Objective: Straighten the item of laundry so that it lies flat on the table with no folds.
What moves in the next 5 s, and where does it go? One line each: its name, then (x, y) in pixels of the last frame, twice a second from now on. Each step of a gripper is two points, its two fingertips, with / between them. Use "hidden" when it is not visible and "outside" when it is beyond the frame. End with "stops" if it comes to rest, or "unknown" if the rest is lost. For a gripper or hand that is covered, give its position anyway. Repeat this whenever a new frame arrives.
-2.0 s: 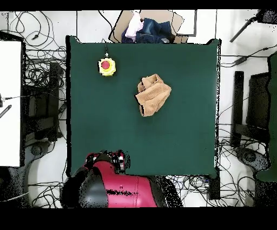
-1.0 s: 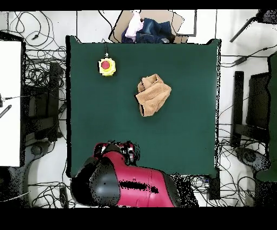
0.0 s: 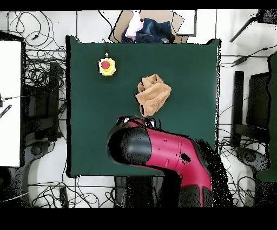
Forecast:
gripper: (134, 118)/(145, 118) (137, 106)/(148, 106) (139, 96)/(150, 97) (145, 85)/(155, 85) (149, 75)/(159, 76) (150, 70)/(159, 71) (149, 65)/(159, 66) (149, 66)/(158, 66) (148, 69)/(157, 69) (145, 70)/(154, 71) (140, 69)/(149, 69)

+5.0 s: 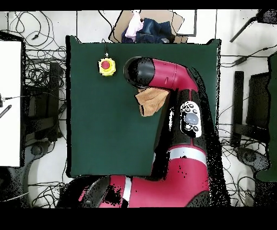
gripper: (139, 69)/(148, 70) (143, 68)/(152, 68) (149, 66)/(158, 67) (149, 60)/(159, 61) (149, 58)/(159, 58) (144, 63)/(154, 63) (141, 68)/(151, 69) (141, 70)/(151, 71) (142, 70)/(151, 71) (142, 70)/(151, 70) (142, 72)/(151, 73)

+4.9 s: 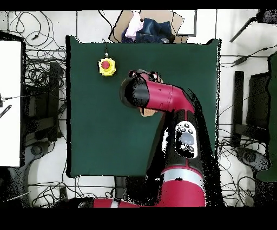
gripper: (142, 71)/(151, 72) (144, 73)/(153, 73) (144, 72)/(153, 72) (147, 67)/(152, 67) (150, 66)/(150, 66) (150, 66)/(150, 66) (151, 65)/(154, 65) (150, 62)/(159, 63) (150, 65)/(159, 66) (144, 72)/(153, 73) (137, 80)/(146, 81)

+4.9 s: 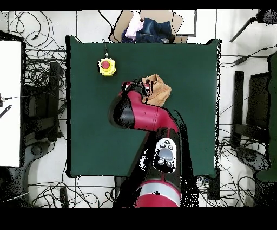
gripper: (138, 79)/(146, 79) (142, 82)/(151, 83) (144, 84)/(153, 85) (142, 85)/(150, 86) (140, 88)/(148, 89) (138, 87)/(146, 88) (137, 88)/(145, 89) (137, 89)/(145, 91) (134, 90)/(142, 91) (134, 90)/(141, 92) (141, 89)/(149, 91)

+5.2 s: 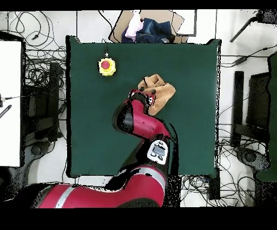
gripper: (145, 87)/(152, 89) (155, 83)/(163, 85) (162, 81)/(170, 83) (161, 81)/(169, 83) (160, 81)/(168, 83) (159, 81)/(167, 83) (149, 82)/(157, 84) (143, 83)/(151, 84) (143, 83)/(151, 84) (143, 82)/(151, 83) (143, 84)/(151, 86)

